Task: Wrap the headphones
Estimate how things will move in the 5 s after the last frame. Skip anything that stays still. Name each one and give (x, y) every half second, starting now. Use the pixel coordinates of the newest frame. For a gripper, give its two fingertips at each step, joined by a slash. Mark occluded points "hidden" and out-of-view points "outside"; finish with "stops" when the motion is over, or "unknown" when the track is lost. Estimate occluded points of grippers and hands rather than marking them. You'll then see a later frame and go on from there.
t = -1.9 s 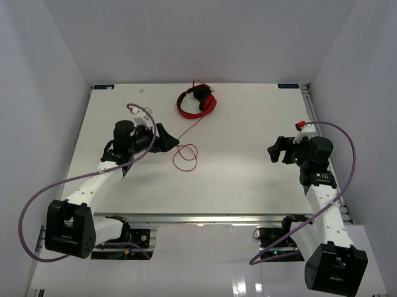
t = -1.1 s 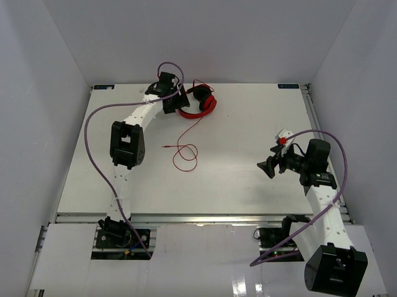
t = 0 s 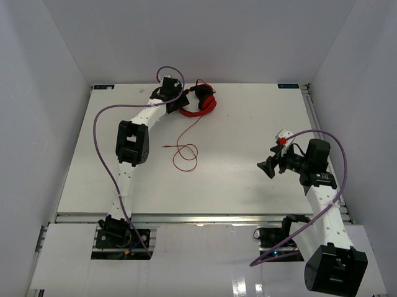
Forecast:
red and black wired headphones: (198, 101) (198, 104) (191, 112) (187, 138) (191, 146) (196, 129) (198, 100) (187, 78) (185, 111) (203, 144) (213, 158)
robot's left gripper: (175, 109)/(187, 103) (178, 108)/(182, 107) (171, 120)/(172, 120) (162, 134)/(164, 135) (170, 138)/(171, 139) (173, 125)/(174, 125) (178, 100)/(179, 99) (163, 88)/(165, 87) (159, 113)/(160, 113) (182, 138)/(184, 139) (197, 143)/(197, 144)
robot's right gripper: (257, 163)/(270, 149) (257, 163)/(270, 149) (251, 173)/(260, 155) (238, 144)/(240, 121) (214, 160)/(213, 141) (199, 149)/(199, 137) (188, 153)/(188, 152) (193, 155)/(193, 154) (208, 147)/(208, 146) (232, 128)/(232, 127) (226, 135)/(226, 135)

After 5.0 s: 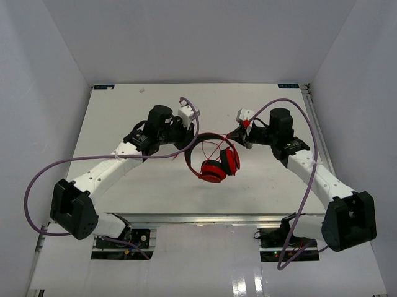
red and black wired headphones: (213, 158) (218, 142) (226, 124) (207, 100) (198, 126) (211, 158) (220, 147) (223, 136) stops
robot's left gripper: (197, 141)/(198, 142) (202, 120)/(203, 121) (206, 103)/(208, 104) (166, 69)/(168, 69) (171, 119)/(173, 119) (194, 138)/(195, 139) (205, 125)/(206, 126) (206, 112)/(207, 113) stops
robot's right gripper: (226, 136)/(226, 135) (218, 146)/(217, 136) (211, 155)/(208, 153) (208, 167)/(208, 166) (220, 131)/(220, 130) (245, 125)/(246, 123) (221, 152)/(222, 141) (220, 167)/(217, 148) (218, 159)/(218, 141) stops

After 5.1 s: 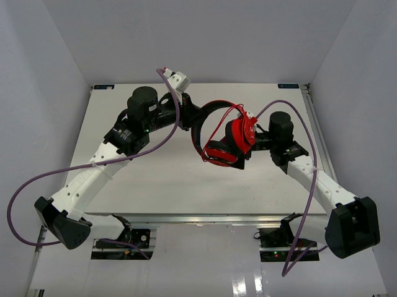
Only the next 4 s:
red and black wired headphones: (224, 134) (222, 128) (220, 126) (220, 125) (217, 119) (209, 121) (204, 143) (206, 148) (206, 149)
robot's left gripper: (206, 112)/(207, 113) (202, 107)/(203, 108) (199, 107)/(200, 108) (198, 107)/(200, 107) (193, 107)/(194, 107) (187, 116)/(189, 115) (181, 150)/(183, 150) (177, 157)/(194, 155) (177, 154)/(195, 159)
robot's right gripper: (218, 162)/(217, 144) (224, 178)/(217, 159) (224, 160)/(227, 147) (222, 144)/(234, 130) (220, 145)/(220, 145) (215, 152)/(215, 152) (220, 171)/(220, 171) (218, 182)/(223, 168) (242, 159)/(256, 146)

